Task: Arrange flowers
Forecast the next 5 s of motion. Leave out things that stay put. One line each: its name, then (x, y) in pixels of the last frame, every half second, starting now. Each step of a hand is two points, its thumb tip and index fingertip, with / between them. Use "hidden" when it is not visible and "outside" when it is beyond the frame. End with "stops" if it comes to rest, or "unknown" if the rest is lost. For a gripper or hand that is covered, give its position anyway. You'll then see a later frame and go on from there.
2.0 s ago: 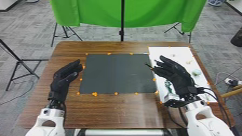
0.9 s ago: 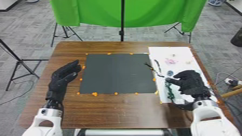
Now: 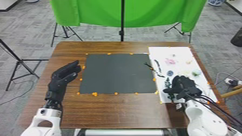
leafy green sprig: (170, 91) (169, 90) (166, 85) (135, 78) (117, 78) (110, 82) (102, 85) (99, 87) (97, 86) (94, 85) (93, 85)
left robot hand: (76, 74)/(78, 61) (76, 73)/(78, 60) (72, 73)/(75, 61) (64, 75)/(66, 67) (62, 75)/(64, 68) (64, 75)/(67, 67) (66, 75)/(71, 66) (67, 75)/(72, 66) stops
right robot hand: (163, 91)/(173, 85) (167, 92)/(170, 89) (164, 81)/(168, 78) (130, 74)/(135, 71) (112, 72)/(117, 69) (103, 74)/(109, 71) (94, 77)/(102, 72) (96, 83)/(104, 78) (96, 88)/(105, 82) (93, 87)/(102, 80) (104, 74)/(112, 69)

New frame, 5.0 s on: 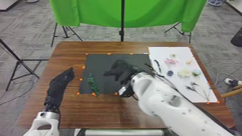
thin branching sprig with buds: (199, 91) (199, 91) (199, 91) (196, 87) (169, 78) (133, 75) (120, 81) (114, 84) stops
left robot hand: (68, 77)/(73, 68) (66, 77)/(71, 68) (65, 77)/(70, 68) (66, 77)/(70, 69) (66, 78)/(71, 69) (68, 78)/(73, 69) (70, 78)/(75, 69) (70, 79)/(76, 70) stops
right robot hand: (104, 74)/(112, 69) (164, 77)/(173, 73) (199, 84)/(208, 80) (195, 87)/(201, 84) (169, 77)/(172, 74) (131, 74)/(134, 72) (116, 78)/(120, 75) (109, 78)/(118, 75) (114, 80)/(122, 78) (114, 85)/(122, 82) (139, 66)/(149, 61)

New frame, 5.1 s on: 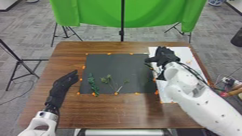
dark green forked stem: (155, 69) (155, 69) (155, 69) (154, 70) (147, 75) (137, 82) (134, 82) stops
small blue flower: hidden hidden hidden hidden hidden (170, 73) (170, 73) (169, 73) (167, 74) (158, 72) (124, 62)
left robot hand: (71, 79)/(77, 70) (71, 79)/(77, 70) (71, 79)/(77, 70) (72, 79)/(77, 71) (73, 79)/(78, 71) (73, 79)/(79, 70) (74, 79)/(80, 71) (67, 77)/(73, 69) (59, 75)/(64, 66) (51, 73)/(56, 65) (44, 77)/(51, 69)
right robot hand: (145, 60)/(155, 55) (150, 68)/(161, 62) (151, 71)/(157, 66) (152, 71)/(155, 68) (146, 76)/(149, 74) (137, 81)/(142, 78) (139, 77)/(148, 74) (146, 76)/(154, 72) (156, 76)/(161, 72) (157, 73)/(160, 70) (125, 63)/(127, 59)

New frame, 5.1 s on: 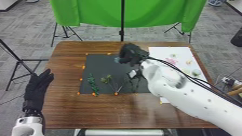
small blue flower: (118, 60) (78, 72) (82, 79) (87, 81) (90, 79) stops
cream white flower: (185, 73) (185, 73) (185, 73) (185, 73) (185, 73) (185, 73) hidden (185, 74) (185, 74) (156, 58) (112, 55)
left robot hand: (42, 77)/(50, 70) (46, 77)/(53, 68) (50, 75)/(56, 66) (50, 76)/(54, 65) (46, 79)/(51, 68) (47, 81)/(52, 70) (46, 81)/(52, 70) (46, 82)/(52, 71) (47, 81)/(53, 70) (47, 81)/(53, 70) (48, 79)/(54, 68)
right robot hand: (119, 61)/(120, 57) (80, 73)/(78, 68) (84, 79)/(81, 74) (89, 82)/(86, 77) (92, 80)/(88, 74) (94, 69)/(93, 62) (129, 54)/(132, 47) (178, 60)/(183, 53) (181, 74)/(183, 70) (155, 59)/(157, 55) (111, 54)/(113, 50)

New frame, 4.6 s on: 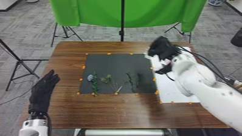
cream white flower: (149, 54) (102, 56) (94, 64) (92, 69) stops
pale blue-green flower: hidden (196, 73) (196, 73) (196, 73) hidden hidden hidden hidden (136, 64) (104, 71) (103, 75)
left robot hand: (47, 81)/(53, 70) (49, 79)/(54, 68) (50, 77)/(56, 66) (52, 76)/(57, 65) (51, 77)/(56, 66) (51, 78)/(56, 67) (51, 79)/(57, 69) (52, 80)/(58, 69) (53, 79)/(59, 69) stops
right robot hand: (149, 54)/(150, 50) (102, 54)/(104, 51) (93, 63)/(94, 59) (91, 68)/(90, 63) (104, 54)/(104, 47) (137, 55)/(139, 47) (178, 75)/(183, 67) (168, 70)/(172, 64) (135, 66)/(136, 62) (103, 72)/(103, 68) (109, 73)/(108, 68)

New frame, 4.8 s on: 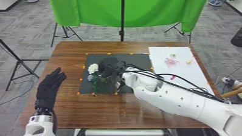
pale blue-green flower: (102, 75) (103, 76) (104, 78) stops
pink flower: (171, 61) (171, 61) (171, 61) (171, 61) (158, 61) (145, 61) (126, 67) (119, 75) (119, 79) stops
right robot hand: (101, 76)/(100, 71) (121, 69)/(121, 64) (140, 61)/(143, 56) (160, 54)/(164, 48) (151, 57)/(154, 52) (142, 60)/(143, 56) (124, 67)/(126, 63) (115, 75)/(117, 71) (119, 76)/(122, 70) (148, 72)/(151, 66) (177, 68)/(179, 63)

